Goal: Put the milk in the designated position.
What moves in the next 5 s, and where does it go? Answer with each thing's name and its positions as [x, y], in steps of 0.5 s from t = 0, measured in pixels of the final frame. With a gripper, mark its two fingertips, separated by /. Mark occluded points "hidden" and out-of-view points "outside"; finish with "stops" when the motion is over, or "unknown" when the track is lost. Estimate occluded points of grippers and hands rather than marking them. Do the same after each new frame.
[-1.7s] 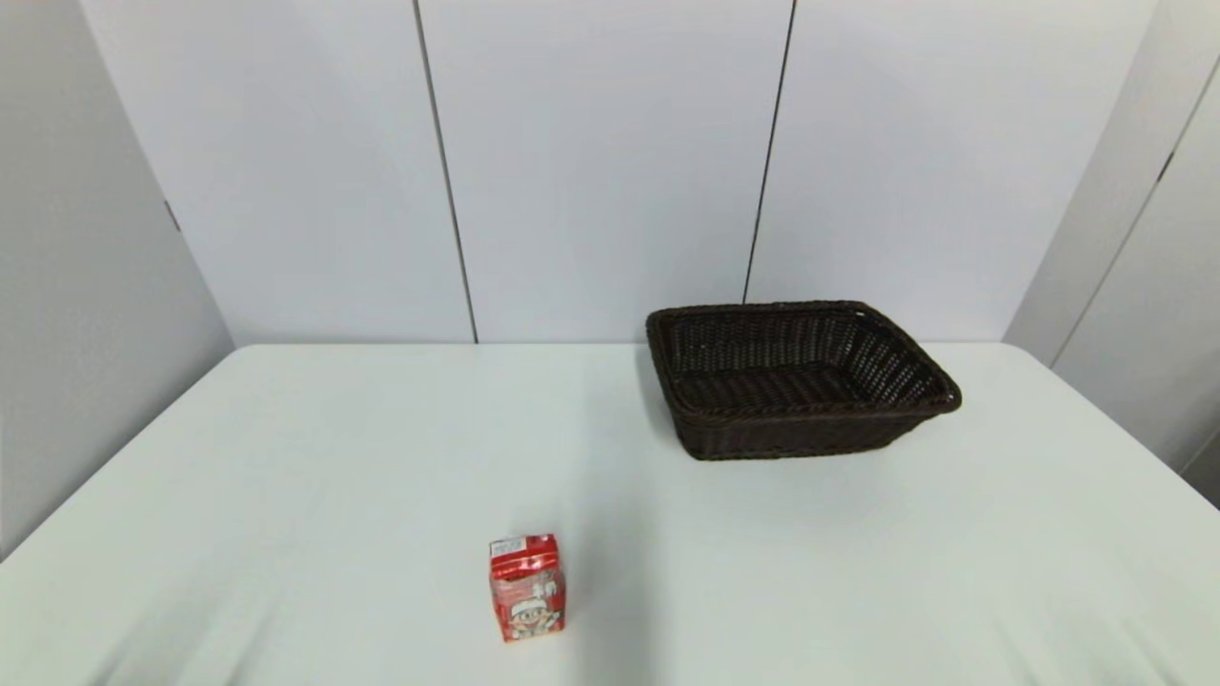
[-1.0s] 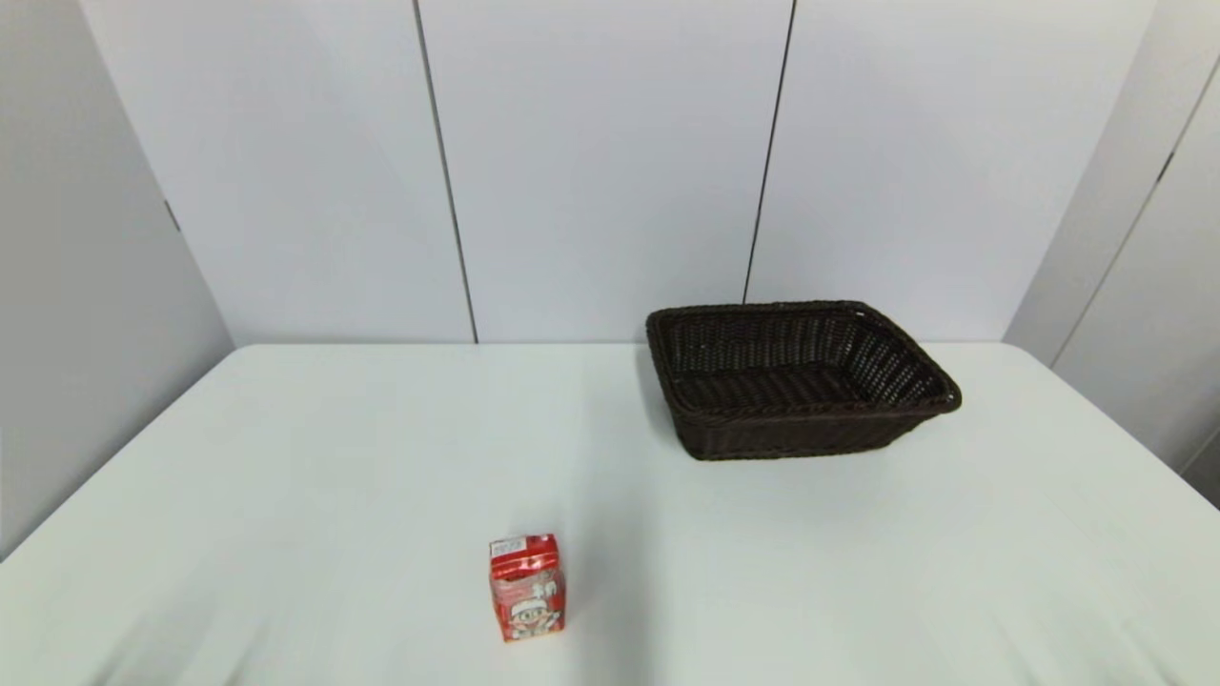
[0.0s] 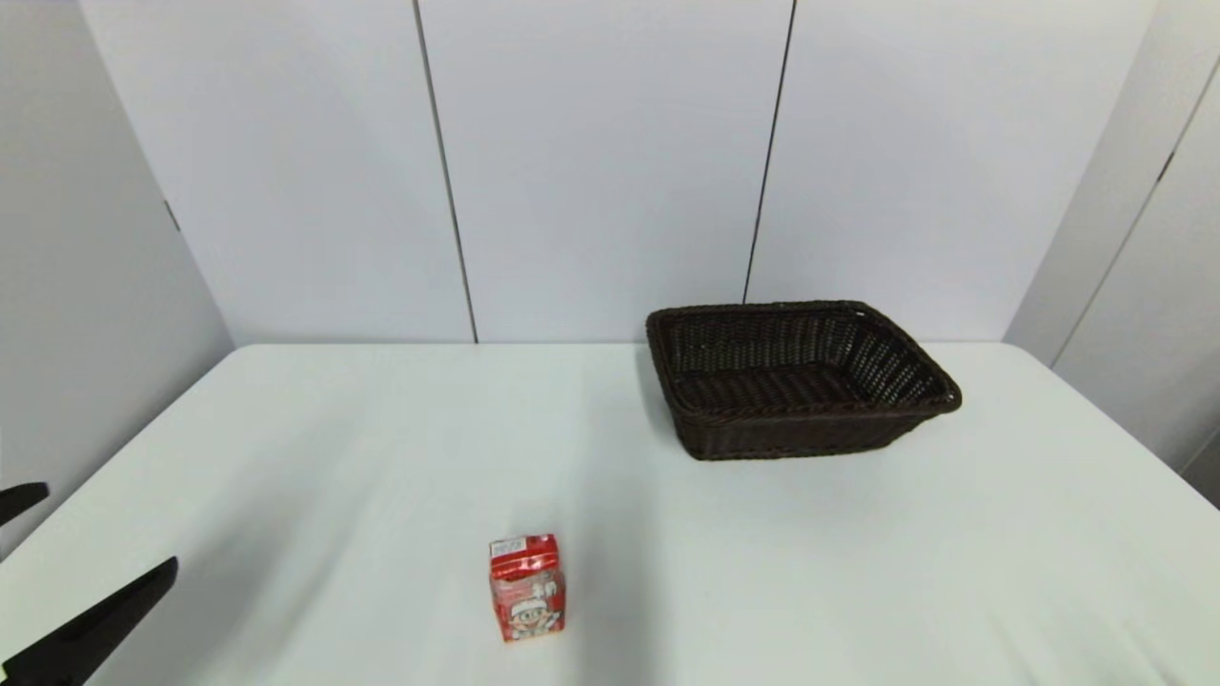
red milk carton: [528, 587] [528, 587] [528, 587] [528, 587] [528, 587] [528, 587] [526, 578] [523, 525] [540, 424] [563, 375] [574, 383]
robot's left gripper: [53, 487]/[180, 557] [267, 446]/[320, 560] [405, 524]/[405, 653] [491, 543]/[488, 663] [529, 524]/[545, 628] [539, 538]/[559, 640] [542, 575]/[547, 603] [535, 534]/[543, 556] [542, 411]/[556, 425] [580, 364]/[597, 369] [583, 377]/[599, 381]

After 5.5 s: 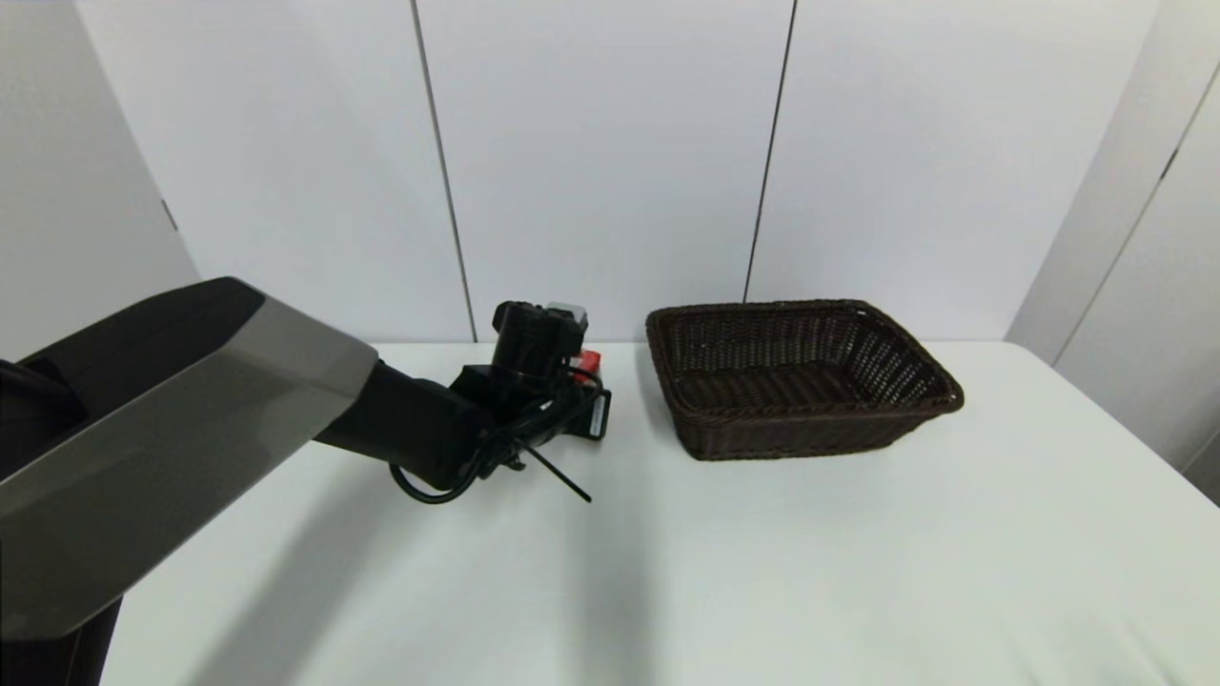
red milk carton: [583, 391] [595, 392] [606, 392] stops
robot's left gripper: [582, 389]/[599, 393] [608, 394]/[624, 399] [594, 394]/[638, 406] [583, 384]/[645, 401] [536, 379]/[612, 401] [399, 407]/[492, 442] [161, 481]/[274, 524] [12, 622]/[155, 646] outside outside outside

